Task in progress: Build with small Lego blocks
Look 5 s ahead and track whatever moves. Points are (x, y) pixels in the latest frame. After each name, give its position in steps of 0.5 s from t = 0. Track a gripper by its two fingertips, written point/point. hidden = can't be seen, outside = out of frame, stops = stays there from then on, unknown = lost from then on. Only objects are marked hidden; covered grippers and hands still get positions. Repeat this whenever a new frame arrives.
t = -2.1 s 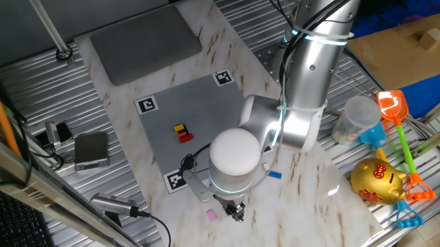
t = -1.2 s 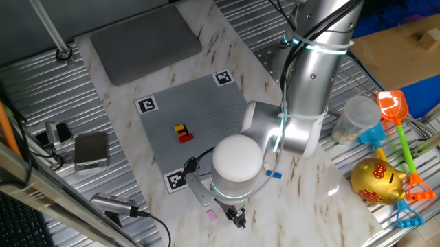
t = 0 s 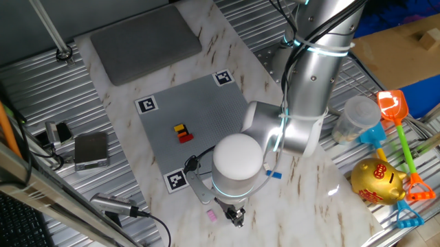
gripper: (234, 219)/(220, 199) (234, 219)/(220, 198) (235, 218)/(221, 198) (235, 218)/(221, 198) (234, 216)/(223, 200) (234, 216)/(223, 201) (234, 216)/(223, 201) (235, 217)/(224, 201) (233, 214)/(226, 204) stops

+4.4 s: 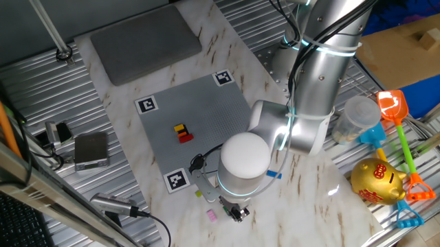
green Lego brick: (226, 207) (225, 206) (224, 204) (218, 200) (209, 195) hidden hidden hidden (188, 169) (184, 165) (184, 165)
gripper: (233, 214)/(226, 204) (232, 212)/(227, 204) (231, 210)/(225, 203) (222, 202)/(216, 195) (213, 198)/(206, 193) (213, 197)/(206, 192) (213, 198)/(206, 193) (204, 185)/(196, 180) (193, 172)/(185, 169) (190, 165)/(182, 163) (190, 166)/(182, 163)

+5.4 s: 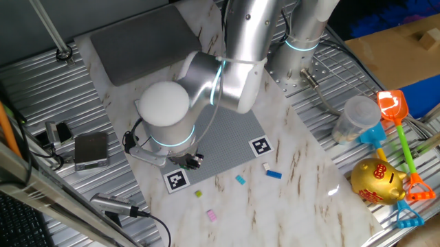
green Lego brick: (184, 164) (182, 155) (179, 145) (177, 138) (176, 138) (178, 138) (180, 137) (183, 135) stops
gripper: (188, 164)/(180, 162) (182, 150)/(174, 149) (179, 141)/(171, 141) (181, 138)/(173, 139) (182, 138)/(173, 139) (182, 139)/(174, 139) (183, 138)/(175, 139) (187, 135)/(179, 138) stops

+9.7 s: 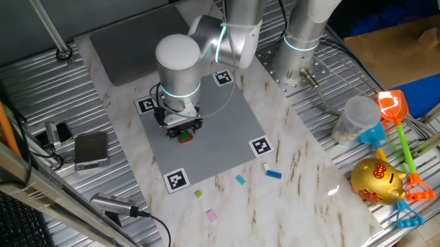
gripper: (193, 132)/(178, 138) (190, 127)/(176, 131) (185, 128)/(181, 129) (182, 127)/(182, 127) (181, 128)/(181, 128) stops

